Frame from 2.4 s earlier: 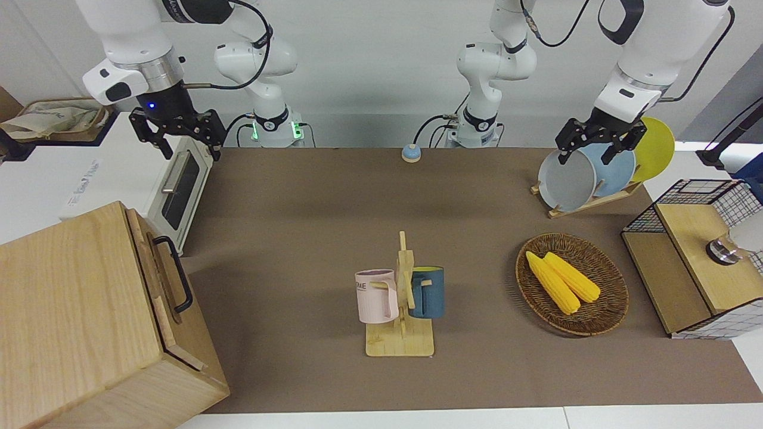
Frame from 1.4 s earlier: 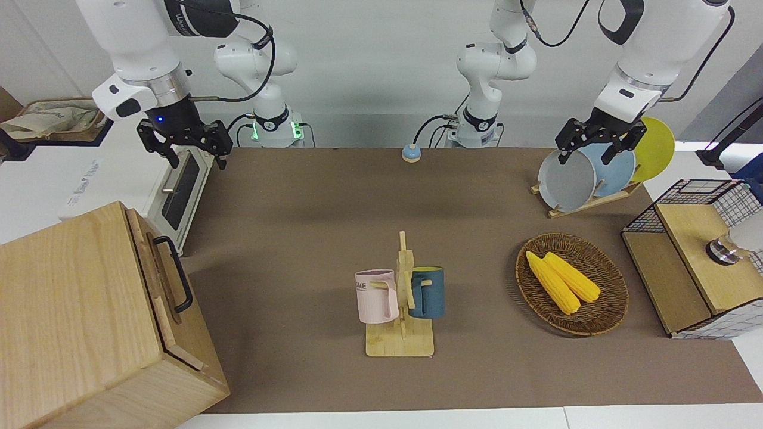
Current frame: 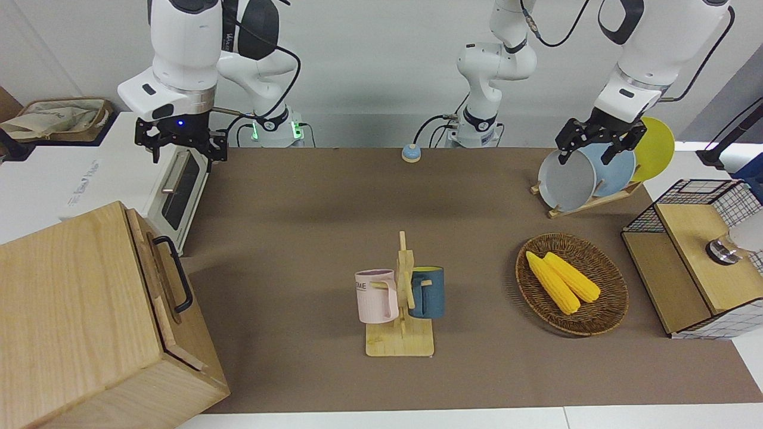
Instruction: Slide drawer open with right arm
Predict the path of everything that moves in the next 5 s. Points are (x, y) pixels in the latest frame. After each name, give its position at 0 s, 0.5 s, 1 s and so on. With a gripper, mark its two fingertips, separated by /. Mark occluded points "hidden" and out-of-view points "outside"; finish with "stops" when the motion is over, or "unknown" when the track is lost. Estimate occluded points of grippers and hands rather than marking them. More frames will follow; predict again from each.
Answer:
wooden drawer with black handle: (105, 322) (105, 322) (105, 322) (105, 322) (105, 322) (105, 322) (105, 322) (105, 322) (115, 317) (137, 306) (160, 296)
small green box: hidden hidden hidden hidden hidden hidden hidden hidden hidden (144, 284) (165, 274)
robot's right gripper: (159, 160)/(208, 169) (159, 164)/(206, 178) (149, 189)/(195, 205) (152, 216)/(193, 233) (165, 238)/(198, 256) (172, 256)/(195, 275) (166, 263)/(186, 281) (172, 275)/(175, 277) (179, 273)/(179, 273) (206, 261)/(206, 261) (233, 249)/(233, 249)

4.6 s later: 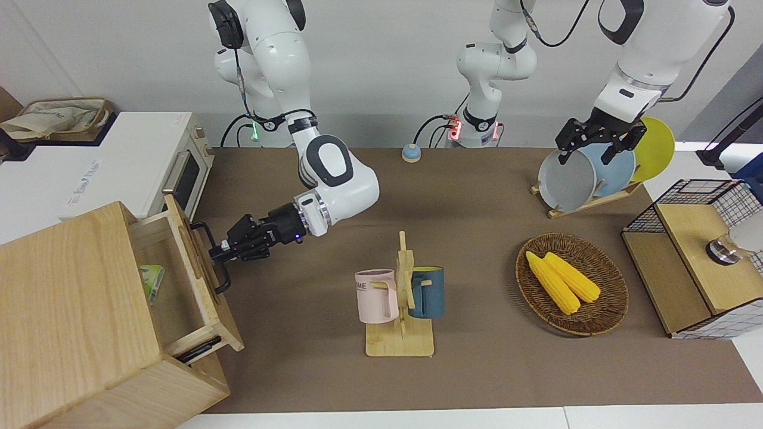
wooden drawer with black handle: (142, 304) (164, 294) (176, 288) (194, 280) (208, 274) (221, 267) (228, 265) stops
small green box: (144, 284) (169, 273) (181, 267) (200, 259) (215, 252) (229, 246) (237, 242) stops
robot's right gripper: (211, 258)/(211, 259) (237, 247)/(237, 247) (250, 241)/(250, 242) (268, 233)/(269, 233) (284, 227)/(284, 227) (295, 222)/(295, 222) (304, 218)/(304, 218) (304, 218)/(304, 219) (303, 209)/(308, 227) (306, 203)/(315, 227) (320, 195)/(338, 217)

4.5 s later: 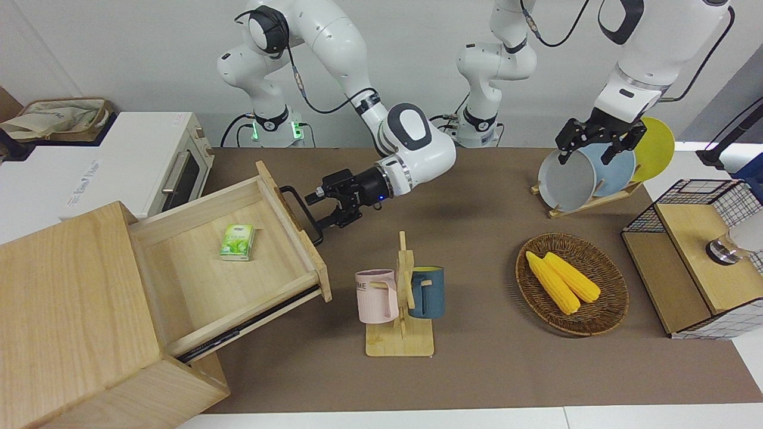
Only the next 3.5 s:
robot's right gripper: (307, 203)/(315, 226) (321, 194)/(339, 216) (298, 172)/(329, 194) (254, 155)/(296, 172) (199, 145)/(244, 156) (177, 149)/(223, 153) (167, 152)/(212, 155) (172, 153)/(217, 155)

